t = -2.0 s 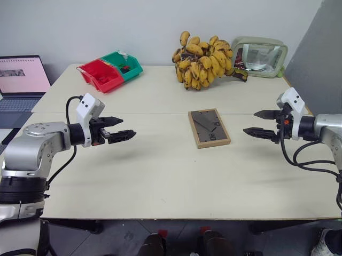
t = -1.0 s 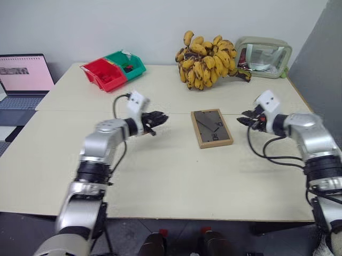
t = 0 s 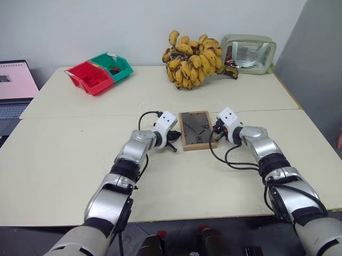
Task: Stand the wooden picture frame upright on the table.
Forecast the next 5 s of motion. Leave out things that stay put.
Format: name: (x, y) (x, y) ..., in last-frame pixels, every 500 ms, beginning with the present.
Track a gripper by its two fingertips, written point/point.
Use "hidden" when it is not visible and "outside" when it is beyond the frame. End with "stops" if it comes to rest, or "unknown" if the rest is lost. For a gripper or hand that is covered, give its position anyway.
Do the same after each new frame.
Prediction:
wooden picture frame: (198, 131) (177, 149) (167, 160) (167, 156) (164, 156) (164, 156) (162, 152) (165, 152) (164, 151) (160, 151) (166, 139)
left gripper: (181, 134)/(179, 133) (160, 156)/(158, 155) (149, 163)/(147, 161) (152, 151)/(150, 149) (141, 161)/(139, 158) (148, 161)/(144, 164) (149, 159)/(145, 163) (154, 162)/(150, 166) (158, 159)/(154, 166) (164, 159)/(160, 164) (169, 148)/(165, 153)
right gripper: (213, 129)/(214, 126) (193, 142)/(195, 140) (186, 158)/(187, 156) (186, 159)/(188, 158) (195, 154)/(197, 152) (193, 150)/(195, 149) (189, 153)/(191, 151) (186, 152)/(188, 151) (180, 147)/(181, 145) (178, 153)/(180, 151) (180, 137)/(183, 132)

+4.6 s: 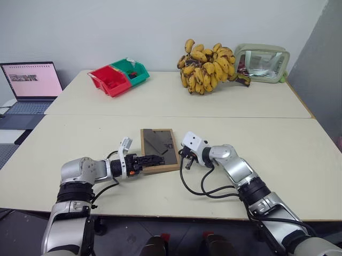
wooden picture frame: (160, 151) (168, 136) (175, 120) (181, 116) (181, 120) (183, 129) (186, 133) (188, 134) (184, 123) (175, 106) (162, 115)
left gripper: (164, 159)/(160, 164) (170, 145)/(166, 150) (175, 132)/(171, 136) (179, 128)/(175, 133) (178, 131)/(175, 136) (179, 139)/(175, 143) (183, 141)/(179, 145) (185, 141)/(181, 145) (175, 139)/(166, 140) (158, 138)/(140, 133) (147, 140)/(125, 129)
right gripper: (178, 153)/(180, 151) (180, 133)/(183, 128) (182, 113)/(187, 105) (176, 108)/(183, 98) (195, 118)/(199, 102) (224, 125)/(232, 106) (209, 117)/(210, 124) (202, 116)/(201, 130) (195, 118)/(196, 124) (182, 117)/(186, 116) (168, 134)/(173, 128)

